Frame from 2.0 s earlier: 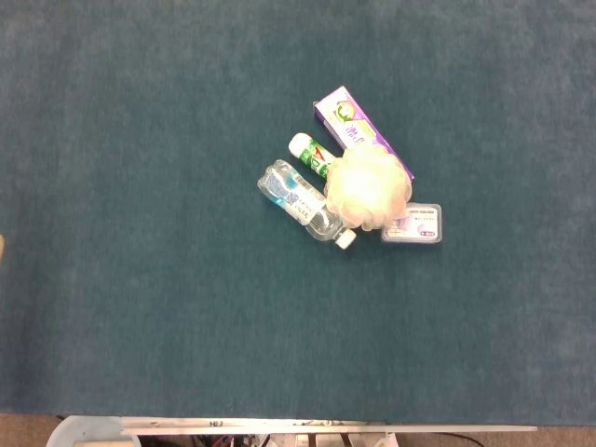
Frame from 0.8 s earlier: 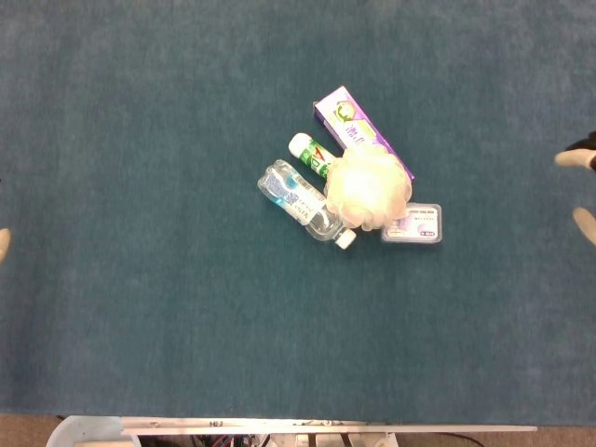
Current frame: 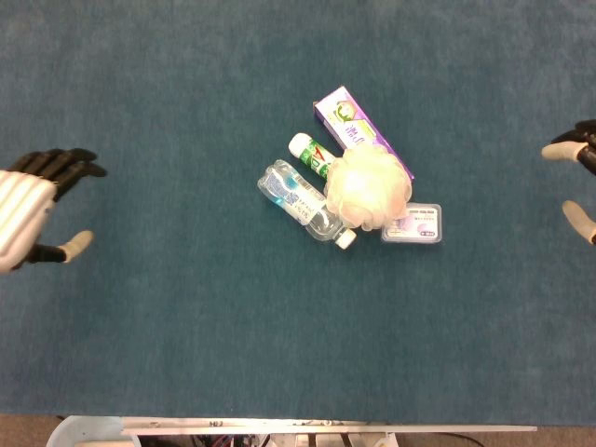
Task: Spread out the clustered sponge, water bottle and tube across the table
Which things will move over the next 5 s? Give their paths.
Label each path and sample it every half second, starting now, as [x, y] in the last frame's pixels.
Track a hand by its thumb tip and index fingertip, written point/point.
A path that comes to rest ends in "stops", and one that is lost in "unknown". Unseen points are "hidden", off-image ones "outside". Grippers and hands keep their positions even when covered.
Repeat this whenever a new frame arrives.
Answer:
pink mesh bath sponge: [368, 186] [368, 186] [368, 186] [369, 188] [377, 188] [405, 138] [398, 116] [416, 116] [421, 117] stops
left robot hand: [89, 234]/[104, 173] [123, 238]/[150, 178] [90, 244]/[113, 180] [71, 249]/[90, 183] [63, 248]/[80, 182] [62, 246]/[79, 180] [64, 244]/[80, 177] [96, 245]/[119, 180] [152, 253]/[185, 195] [214, 252]/[257, 201] [246, 235]/[295, 187]
right robot hand: [566, 204]/[544, 153] [519, 207]/[490, 152] [421, 225]/[359, 150] [391, 218]/[329, 157] [397, 206]/[353, 161] [417, 160]/[388, 111] [412, 149]/[376, 72] [407, 145]/[369, 58] [448, 138]/[416, 40] [488, 133]/[465, 25] [510, 122]/[494, 11]

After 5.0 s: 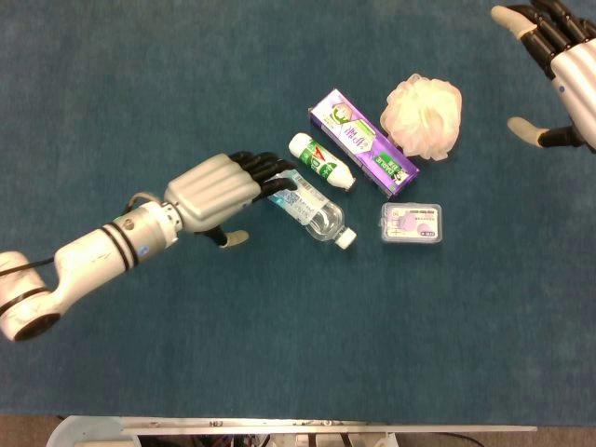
clear plastic water bottle: [304, 203] [304, 203] [301, 205] [283, 220] [254, 252] [250, 258] [250, 258] [243, 265] [218, 256] [193, 219] [191, 204]
left robot hand: [246, 235]/[295, 187] [265, 237]/[322, 188] [268, 235]/[321, 193] [246, 239]/[298, 199] [208, 244]/[267, 195] [189, 264]/[247, 214] [207, 289]/[262, 237] [216, 285]/[259, 243] [194, 265]/[224, 231] [168, 231]/[196, 193] [164, 216]/[191, 173]
right robot hand: [510, 122]/[494, 11] [524, 115]/[511, 4] [538, 115]/[529, 2] [540, 117]/[531, 3] [538, 119]/[530, 5] [533, 122]/[521, 8] [535, 127]/[521, 13] [537, 126]/[525, 13] stops

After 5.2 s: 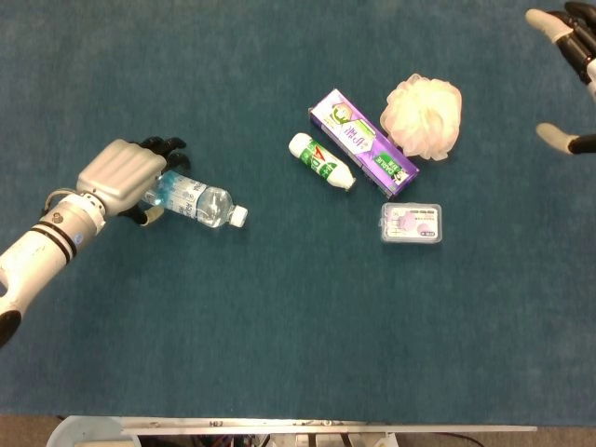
small white bottle with green label: [321, 161] [321, 161] [321, 161] [321, 161] [321, 161] [321, 161] [321, 161] [321, 161] [321, 161] [305, 174] [265, 203]
left robot hand: [162, 210]/[189, 166] [164, 210]/[194, 164] [173, 213]/[205, 161] [140, 207]/[167, 146] [74, 208]/[90, 138] [59, 218]/[74, 147] [52, 223]/[66, 154] [50, 224]/[63, 154] [45, 226]/[56, 155] stops
right robot hand: [539, 128]/[528, 15] [517, 159]/[489, 55] [485, 172]/[446, 77] [438, 182]/[386, 97] [372, 197]/[308, 129] [356, 197]/[296, 133] [355, 193]/[297, 132] [359, 192]/[300, 133] [353, 193]/[294, 135] [341, 209]/[279, 152] [329, 229]/[263, 174]

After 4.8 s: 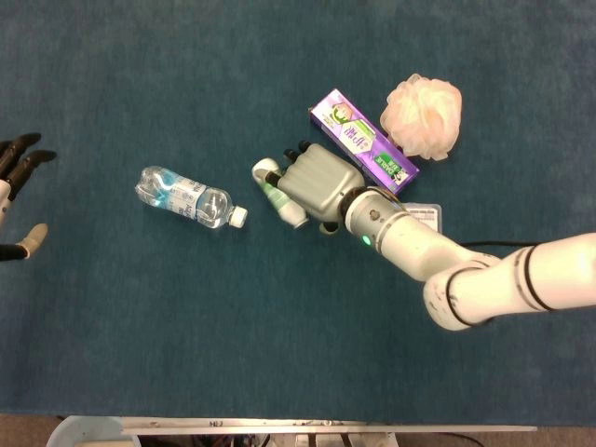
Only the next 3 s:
small white bottle with green label: [280, 193] [257, 208] stops
left robot hand: [44, 226]/[55, 156] [46, 225]/[57, 154] [48, 223]/[60, 151] [39, 219]/[48, 147] [23, 213]/[27, 141] outside outside
right robot hand: [322, 228]/[257, 173] [338, 224]/[271, 167] [372, 195]/[309, 129] [442, 152]/[396, 70] [492, 132]/[460, 37] outside outside

